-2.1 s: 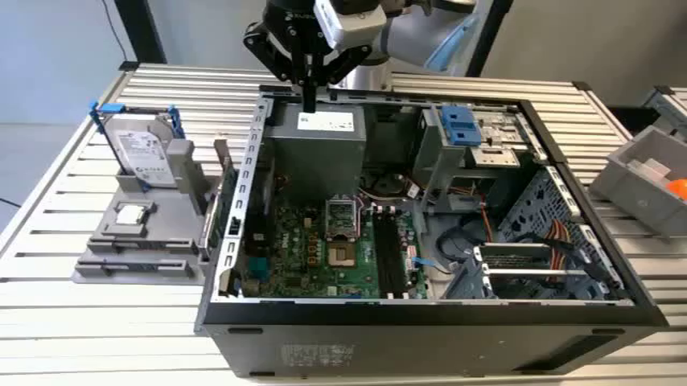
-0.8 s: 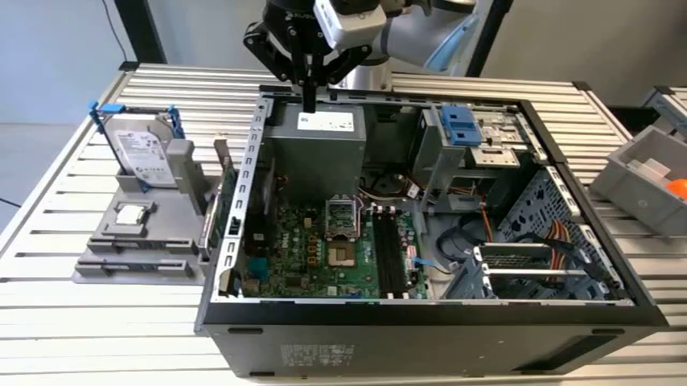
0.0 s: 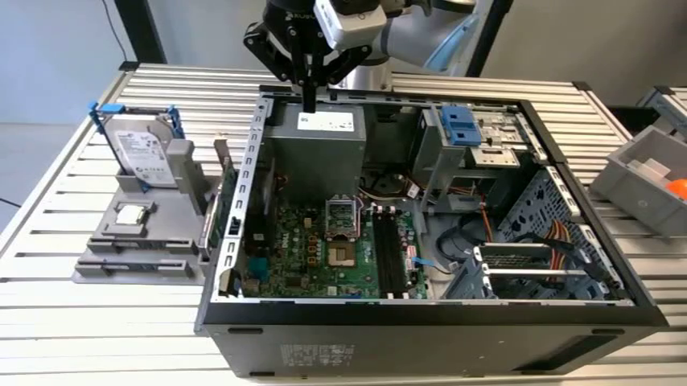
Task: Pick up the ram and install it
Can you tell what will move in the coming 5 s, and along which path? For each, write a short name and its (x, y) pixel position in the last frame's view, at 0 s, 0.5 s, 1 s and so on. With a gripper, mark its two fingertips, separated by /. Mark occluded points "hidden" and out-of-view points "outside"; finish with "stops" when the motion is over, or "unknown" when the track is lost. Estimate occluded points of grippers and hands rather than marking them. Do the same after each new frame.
gripper: (311, 108)/(311, 108) (311, 108)/(311, 108) (311, 108)/(311, 108) (311, 108)/(311, 108) (311, 108)/(311, 108) (310, 108)/(310, 108) (307, 108)/(307, 108) (302, 108)/(302, 108) (300, 108)/(300, 108) stops

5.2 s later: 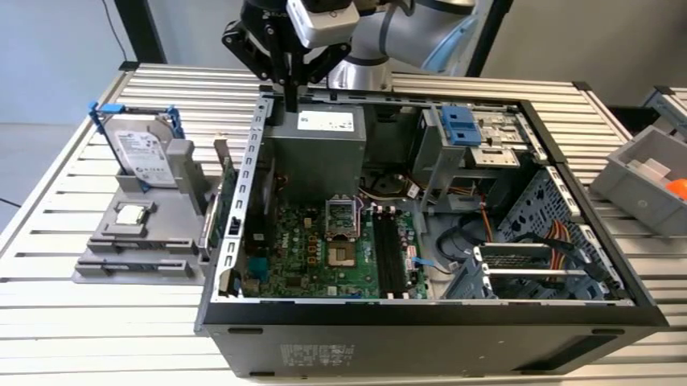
gripper: (293, 108)/(293, 108) (289, 108)/(289, 108) (285, 107)/(285, 107) (279, 107)/(279, 107) (273, 107)/(273, 107) (267, 107)/(267, 107) (262, 107)/(262, 107) (258, 107)/(258, 107) (253, 106)/(253, 106) (248, 106)/(248, 106) (243, 106)/(243, 106)

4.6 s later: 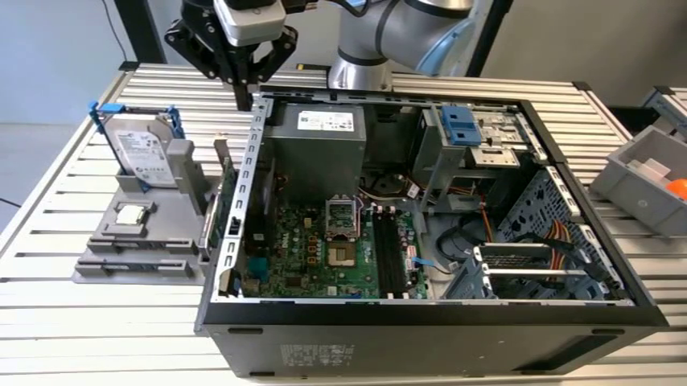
gripper: (247, 106)/(247, 106) (242, 106)/(242, 106) (237, 106)/(237, 106) (233, 106)/(233, 106) (227, 106)/(227, 106) (222, 105)/(222, 105) (217, 105)/(217, 105) (211, 105)/(211, 105) (206, 105)/(206, 105) (202, 105)/(202, 105) (197, 104)/(197, 104)

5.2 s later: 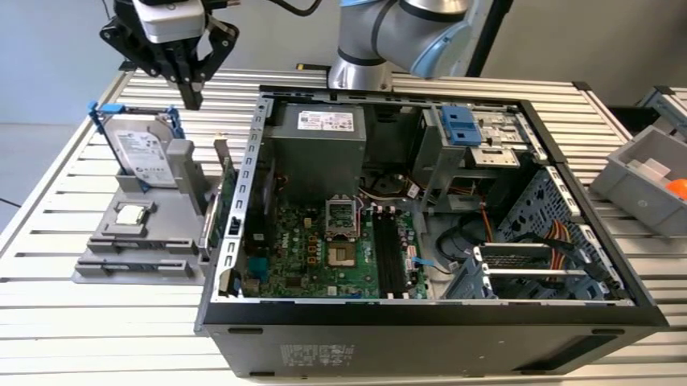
gripper: (196, 104)/(196, 104) (191, 104)/(191, 104) (186, 104)/(186, 104) (182, 104)/(182, 104) (177, 104)/(177, 104) (173, 104)/(173, 104) (170, 103)/(170, 103) (166, 103)/(166, 103) (159, 103)/(159, 103) (151, 103)/(151, 103) (143, 103)/(143, 103)

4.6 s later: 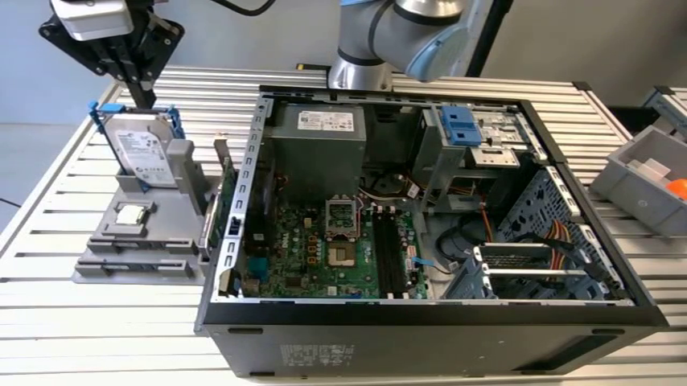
gripper: (149, 103)/(149, 103) (142, 102)/(142, 102) (134, 102)/(134, 102) (126, 102)/(126, 102) (119, 102)/(119, 102) (115, 102)/(115, 102) (114, 102)/(114, 102) (114, 103)/(114, 103) (112, 105)/(112, 105) (108, 109)/(108, 109) (105, 116)/(105, 116)

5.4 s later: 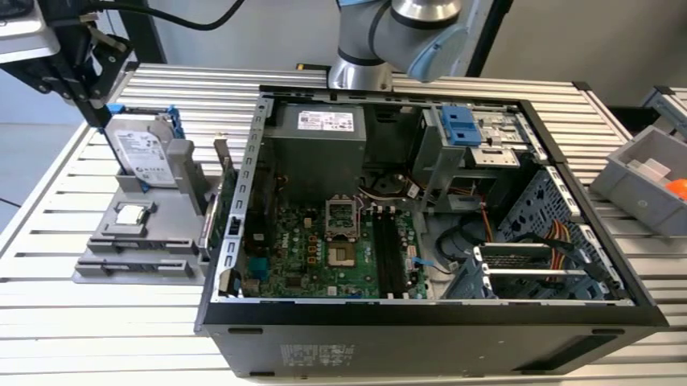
gripper: (102, 120)/(102, 120) (99, 125)/(99, 125) (95, 132)/(95, 132) (91, 138)/(91, 138) (87, 144)/(87, 144) (85, 148)/(85, 148) (82, 152)/(82, 152) stops

